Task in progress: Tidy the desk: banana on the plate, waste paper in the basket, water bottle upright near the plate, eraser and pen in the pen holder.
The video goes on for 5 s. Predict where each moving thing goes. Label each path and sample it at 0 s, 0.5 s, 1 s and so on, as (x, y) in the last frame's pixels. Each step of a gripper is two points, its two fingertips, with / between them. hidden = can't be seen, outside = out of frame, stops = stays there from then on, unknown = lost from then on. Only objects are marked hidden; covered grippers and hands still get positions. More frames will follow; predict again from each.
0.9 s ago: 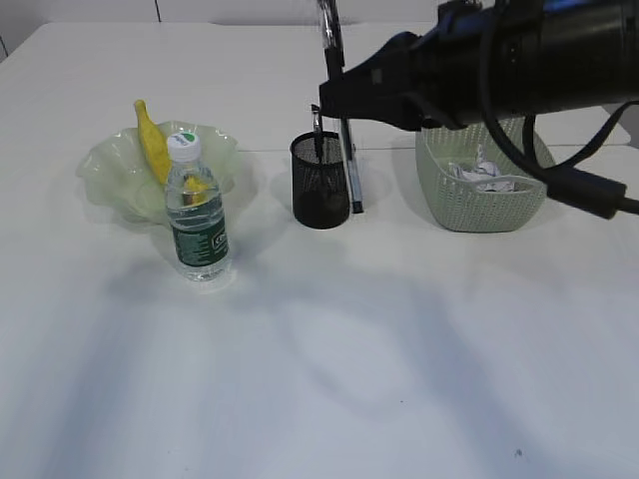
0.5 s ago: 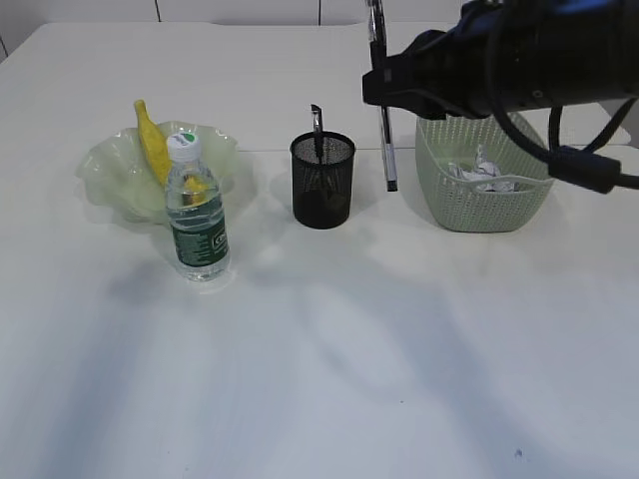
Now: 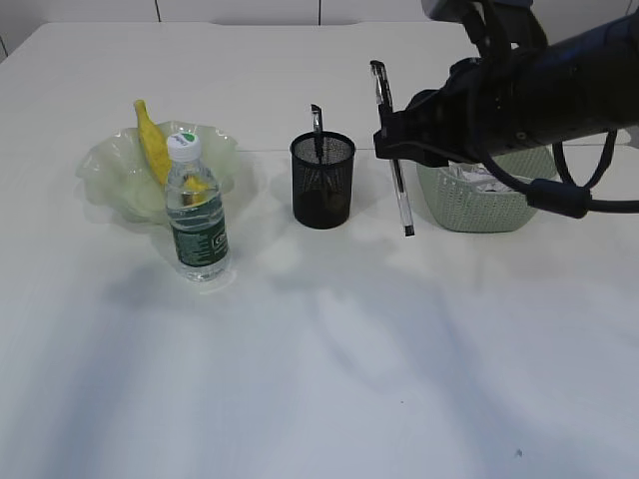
black and clear pen: (392, 148) (415, 144) (395, 112) (376, 79) (351, 67) (331, 88) (329, 103) (329, 116) (321, 144) (315, 164) (316, 164)
robot's right gripper: (378, 149)/(383, 148) (402, 146)/(406, 145) (377, 87)/(382, 86) (368, 75)/(372, 74) (343, 67)/(348, 66) (323, 90)/(327, 89) (325, 104)/(329, 104) (325, 117)/(329, 116) (321, 119)/(331, 118) (315, 124)/(330, 123) (305, 123)/(321, 121)

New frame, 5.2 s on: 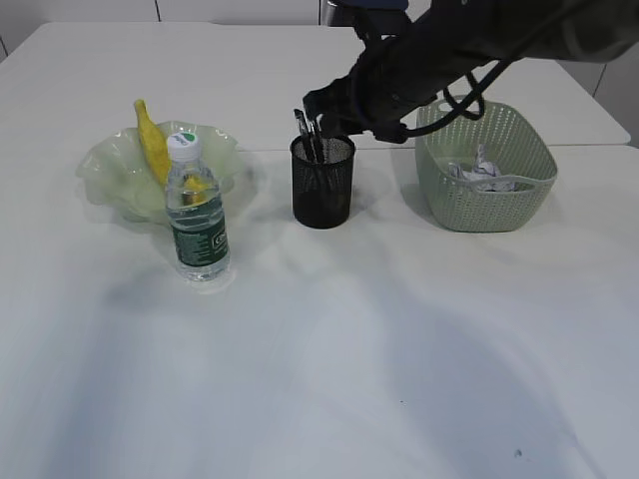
robot's right gripper: (329, 133)/(345, 130) (433, 92)/(455, 86) (603, 104)/(631, 99) outside outside outside stops

